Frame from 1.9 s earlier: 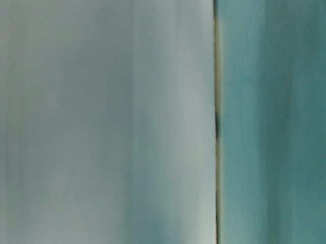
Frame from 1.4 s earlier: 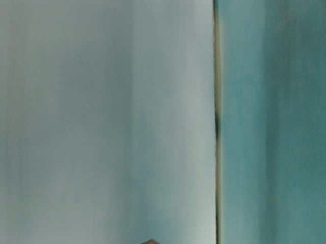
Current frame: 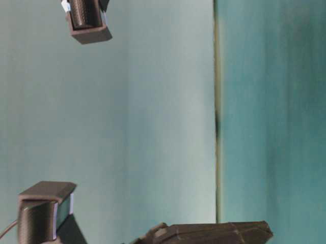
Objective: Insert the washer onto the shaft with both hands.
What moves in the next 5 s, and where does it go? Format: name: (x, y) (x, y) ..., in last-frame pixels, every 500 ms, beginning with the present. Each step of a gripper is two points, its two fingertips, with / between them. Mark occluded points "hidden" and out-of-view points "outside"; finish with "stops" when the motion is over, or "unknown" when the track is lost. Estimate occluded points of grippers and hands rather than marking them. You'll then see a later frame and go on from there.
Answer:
left gripper: (290, 243)/(269, 228) (312, 243)/(282, 228) (324, 243)/(301, 225) (325, 232)/(313, 216) (325, 220)/(323, 206) (325, 226)/(325, 213) (325, 224)/(325, 210) (325, 224)/(325, 210) (325, 224)/(325, 210) (325, 217)/(325, 210) (324, 208)/(322, 204)
right gripper: outside (293, 0)/(273, 0) (301, 0)/(281, 0) outside outside outside outside outside outside outside outside

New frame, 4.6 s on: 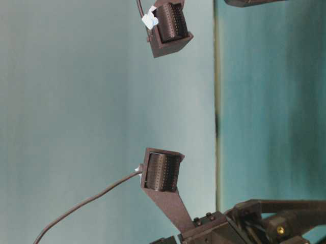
threaded steel shaft: hidden hidden hidden (277, 11) (231, 11) (228, 17) (237, 24) (246, 31) (246, 43) (244, 55) (241, 59)
silver ring washer: hidden hidden hidden (309, 191) (219, 159) (203, 140) (207, 125) (211, 109) (213, 104) (216, 101) (222, 92)
left gripper: (325, 216)/(325, 210) (323, 206)/(321, 203) (320, 197)/(317, 195) (317, 188)/(312, 187) (222, 154)/(219, 152) (205, 134)/(202, 133) (210, 118)/(206, 117) (214, 101)/(211, 101) (216, 95)/(213, 96) (218, 91)/(215, 92) (225, 82)/(222, 83)
right gripper: outside outside outside (288, 0)/(283, 0) (247, 0)/(241, 2) (246, 5)/(238, 8) (256, 12)/(247, 15) (266, 18)/(255, 22) (267, 31)/(256, 34) (265, 43)/(254, 45) (263, 48)/(251, 50)

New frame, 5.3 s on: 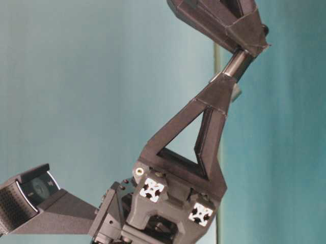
threaded steel shaft: (239, 63) (241, 61) (237, 68) (236, 70) (238, 69) (240, 69) (243, 68) (246, 68) stops
silver ring washer: (226, 87) (229, 81) (235, 74) (238, 71) (241, 70) (243, 69) (245, 68) (247, 67) stops
left gripper: (230, 76)/(226, 77) (231, 69)/(228, 71) (236, 62)/(233, 64) (241, 56)/(235, 62) (245, 51)/(234, 62) (250, 48)/(232, 66) (218, 98)/(208, 110) (186, 148)/(183, 155) (160, 188)/(164, 191) (161, 188)/(165, 191) (164, 189)/(167, 192)
right gripper: (261, 52)/(249, 52) (264, 51)/(251, 52) (258, 58)/(245, 58) (257, 60)/(244, 59) (260, 59)/(247, 58) (262, 58)/(249, 57) (265, 57)/(251, 57) (268, 56)/(254, 57) stops

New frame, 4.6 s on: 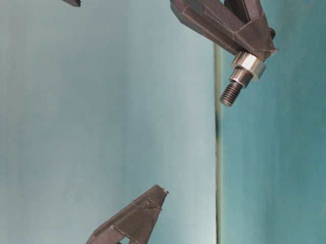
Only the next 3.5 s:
left gripper: (161, 188)/(165, 191) (164, 190)/(168, 193) (164, 190)/(168, 193) (166, 190)/(169, 194) stops

